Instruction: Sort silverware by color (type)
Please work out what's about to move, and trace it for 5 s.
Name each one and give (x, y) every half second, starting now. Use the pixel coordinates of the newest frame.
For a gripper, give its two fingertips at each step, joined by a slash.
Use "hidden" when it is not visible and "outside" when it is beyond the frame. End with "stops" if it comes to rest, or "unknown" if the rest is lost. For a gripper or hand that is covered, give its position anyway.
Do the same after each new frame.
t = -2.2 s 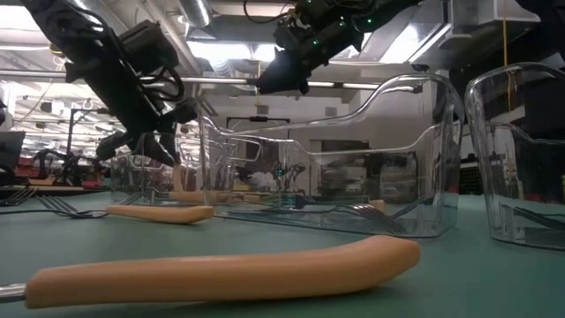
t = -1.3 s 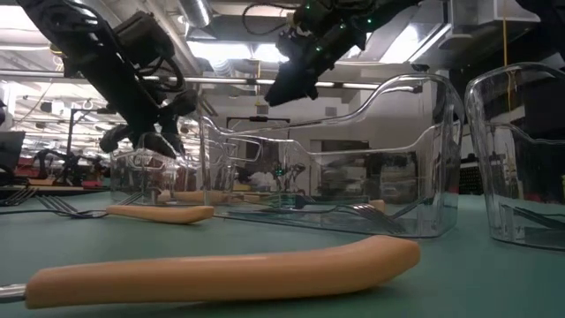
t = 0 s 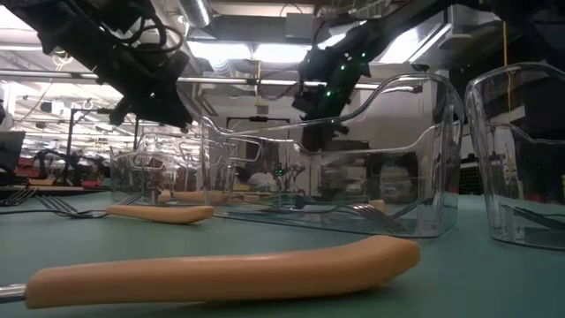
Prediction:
dark plastic fork: (330, 201) (330, 201) (330, 201) (330, 201) (330, 201) (330, 201) (338, 151) (345, 100) (351, 59) hidden hidden
robot's right gripper: (301, 152)/(307, 154) (310, 185)/(316, 185) (321, 197)/(327, 196) (322, 207)/(328, 206) (322, 207)/(325, 207) (319, 204)/(319, 204) (298, 171)/(298, 171) (296, 98)/(296, 98) (323, 56)/(323, 56) (342, 3)/(342, 3) (467, 6)/(467, 6)

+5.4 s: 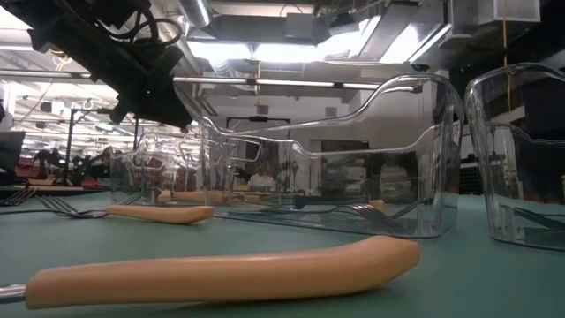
dark metal fork: (64, 209) (64, 209) (64, 209) (64, 209) (64, 209) (64, 209) (64, 209) (65, 209) (73, 210) (78, 210) (78, 210)
robot's left gripper: (187, 125)/(191, 122) (187, 124)/(191, 121) (201, 90)/(203, 86) (89, 85)/(90, 74) outside outside outside outside outside outside outside

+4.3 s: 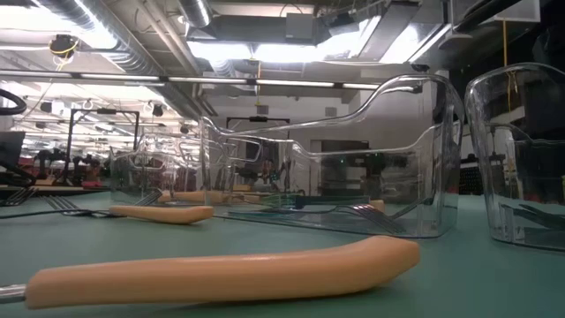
iridescent blue fork: hidden hidden (57, 31) (208, 17) (274, 20) (302, 66) (309, 130) (308, 147) (308, 148) (318, 191) (322, 213)
robot's left gripper: outside outside outside outside outside (316, 55)/(316, 55) (317, 143)/(317, 143) (316, 152)/(315, 152) stops
robot's right gripper: outside outside outside outside outside outside (412, 39)/(415, 42) (379, 77)/(384, 78) (360, 94)/(365, 95) (362, 99)/(368, 99) (363, 105)/(368, 106)

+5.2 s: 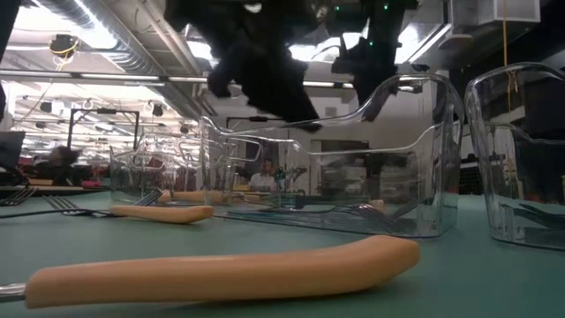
orange-handled fork: (373, 206) (373, 206) (373, 206) (373, 206) (373, 206) (373, 206) (373, 206) (374, 206) (378, 206) (362, 180) (319, 115)
robot's left gripper: (319, 127)/(316, 129) (284, 65)/(281, 65) (248, 72)/(246, 71) (247, 75)/(246, 75) (247, 76)/(246, 75) (247, 76)/(246, 75) (242, 70)/(241, 69) (221, 52)/(220, 51) (187, 38)/(187, 36) (165, 32)/(164, 30) (164, 32)/(163, 29)
robot's right gripper: (364, 120)/(369, 121) (364, 150)/(370, 151) (365, 185)/(371, 186) (372, 195)/(379, 195) (366, 193)/(372, 194) (369, 208)/(375, 208) (370, 210)/(377, 210) (371, 212)/(378, 212) (375, 212)/(376, 212) (376, 199)/(376, 199) (323, 122)/(323, 123)

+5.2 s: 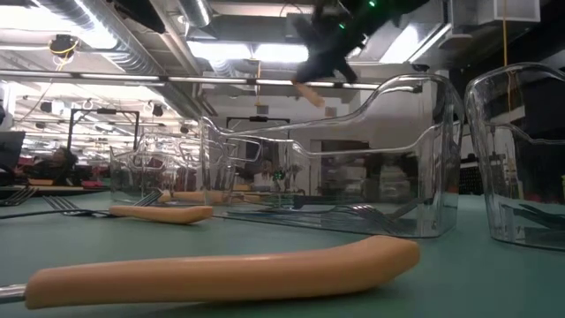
orange-handled fork: (302, 89) (241, 87) (215, 135) (202, 157) (193, 179) (191, 196) stops
robot's left gripper: (164, 32)/(163, 29) (164, 32)/(163, 29) (164, 32)/(163, 29) (164, 32)/(163, 29) (162, 34)/(161, 31) (137, 51)/(139, 47) (61, 97)/(69, 92) outside outside outside outside
robot's right gripper: (296, 87)/(296, 87) (234, 72)/(235, 72) (196, 135)/(196, 136) (192, 156)/(192, 156) (190, 158)/(194, 161) (190, 154)/(194, 157) (211, 121)/(215, 123) (261, 116)/(263, 117) (275, 119)/(277, 120) (277, 121)/(279, 121) (287, 113)/(288, 114)

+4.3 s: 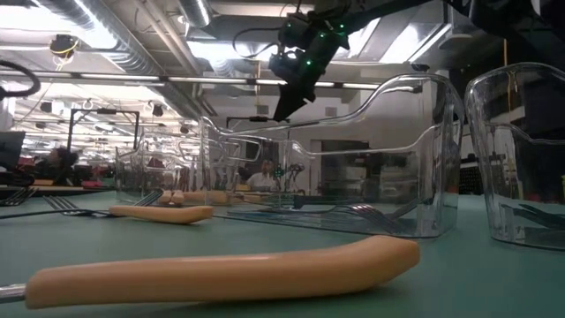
dark iridescent metal fork: hidden hidden hidden hidden (83, 121) (204, 92) (300, 71) (313, 138) (318, 149) (324, 189) (328, 213)
robot's left gripper: outside outside outside outside (70, 134)/(69, 134) (247, 74)/(246, 74) (310, 65)/(309, 65) (314, 147)/(313, 148) (315, 163)/(314, 164) (317, 162)/(313, 165) (326, 142)/(323, 145)
robot's right gripper: (275, 119)/(277, 120) (279, 121)/(281, 122) (307, 92)/(308, 93) (337, 75)/(337, 78) (366, 83)/(367, 85) (398, 85)/(399, 88) (397, 98)/(399, 100) (394, 96)/(396, 99) (394, 96)/(396, 99) (402, 101)/(404, 103) (412, 105)/(414, 107)

